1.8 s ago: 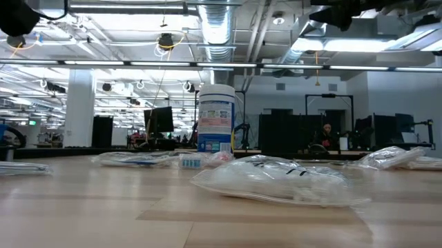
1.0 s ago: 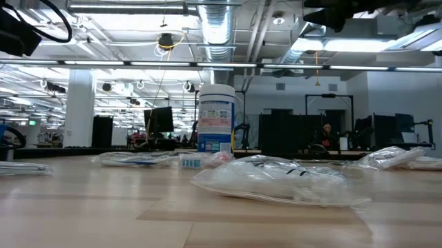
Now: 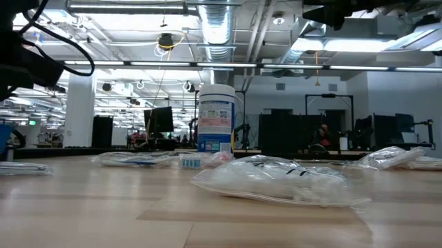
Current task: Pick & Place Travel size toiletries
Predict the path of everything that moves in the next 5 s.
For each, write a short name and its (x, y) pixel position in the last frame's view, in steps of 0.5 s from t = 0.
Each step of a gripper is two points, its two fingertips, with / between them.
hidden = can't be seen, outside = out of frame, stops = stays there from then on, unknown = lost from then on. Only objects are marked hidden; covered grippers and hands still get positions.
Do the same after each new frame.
robot's left gripper: outside outside (4, 112)/(4, 112) outside (11, 92)/(11, 92) (18, 90)/(18, 90) (50, 81)/(50, 81) (110, 51)/(110, 50) (164, 35)/(164, 34) (161, 79)/(161, 78) (165, 129)/(163, 127)

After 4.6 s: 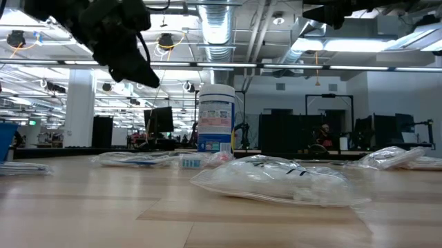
packaged blue and white toothbrush: (148, 160) (147, 160) (146, 159) (143, 152) (132, 118) hidden hidden hidden hidden hidden hidden
robot's left gripper: (159, 85)/(159, 82) (168, 138)/(167, 138) (175, 159)/(172, 161) (175, 162)/(174, 163) (162, 149)/(162, 149) (117, 77)/(117, 77) outside outside outside outside outside
robot's right gripper: (302, 2)/(302, 14) (299, 3)/(299, 15) (298, 3)/(298, 16) (298, 3)/(298, 16) (298, 3)/(298, 16) (298, 3)/(298, 16) (298, 3)/(298, 15) outside/(297, 9) outside/(286, 6) (270, 2)/(272, 12) (269, 2)/(272, 12)

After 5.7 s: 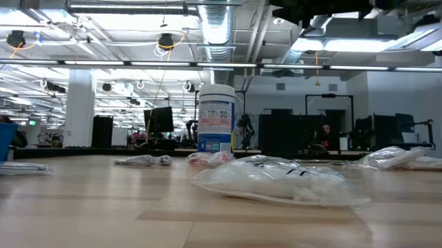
robot's left gripper: outside outside outside outside outside outside outside outside outside (3, 143)/outside outside
robot's right gripper: (269, 2)/(272, 12) (269, 2)/(272, 12) (269, 2)/(272, 12) (269, 2)/(272, 12) (269, 2)/(272, 12) (269, 2)/(272, 12) (269, 5)/(272, 15) (273, 17)/(275, 28) (281, 21)/(283, 32) (280, 16)/(280, 28) (280, 15)/(280, 27)

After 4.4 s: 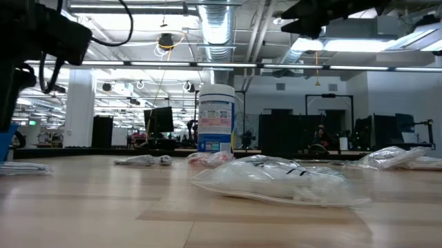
flat clear toiletry pack: (22, 168) (22, 168) (21, 168) (24, 159) (41, 115) (52, 72) (62, 46) (71, 16) (33, 27) hidden hidden
robot's left gripper: (4, 133)/outside outside outside outside (42, 118)/(41, 116) (50, 80)/(51, 75) (67, 53)/(68, 48) (76, 20)/(77, 13) (25, 30)/(25, 24) outside outside

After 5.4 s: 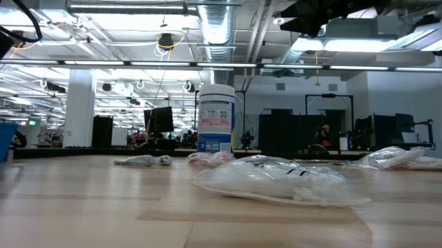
robot's left gripper: outside outside outside/(0, 78) (118, 33)/(121, 27) outside (205, 27)/(207, 22) (220, 51)/(222, 46) (252, 25)/(253, 16) (266, 1)/outside outside outside
robot's right gripper: (280, 15)/(280, 27) (280, 15)/(280, 27) (282, 21)/(282, 33) (289, 35)/(290, 50) (294, 64)/(295, 79) (283, 40)/(279, 58) (297, 86)/(299, 88) (348, 113)/(348, 113) (371, 137)/(371, 136) (368, 162)/(368, 162) (343, 159)/(343, 159)

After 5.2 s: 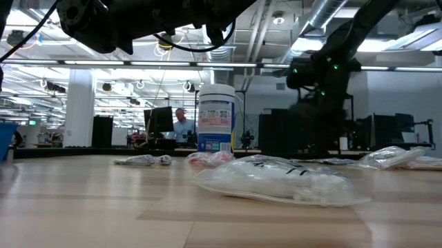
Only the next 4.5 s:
thin clear plastic packet: (326, 161) (326, 161) (326, 161) (319, 162) (306, 162) (292, 162) (287, 162) stops
robot's right gripper: (317, 155)/(317, 155) (318, 133)/(318, 133) (334, 147)/(334, 147) (327, 166)/(327, 166) (295, 160)/(295, 160) (273, 124)/(273, 124) (289, 131)/(290, 131) (291, 146)/(291, 146) (296, 159)/(296, 159) (297, 159)/(297, 159)

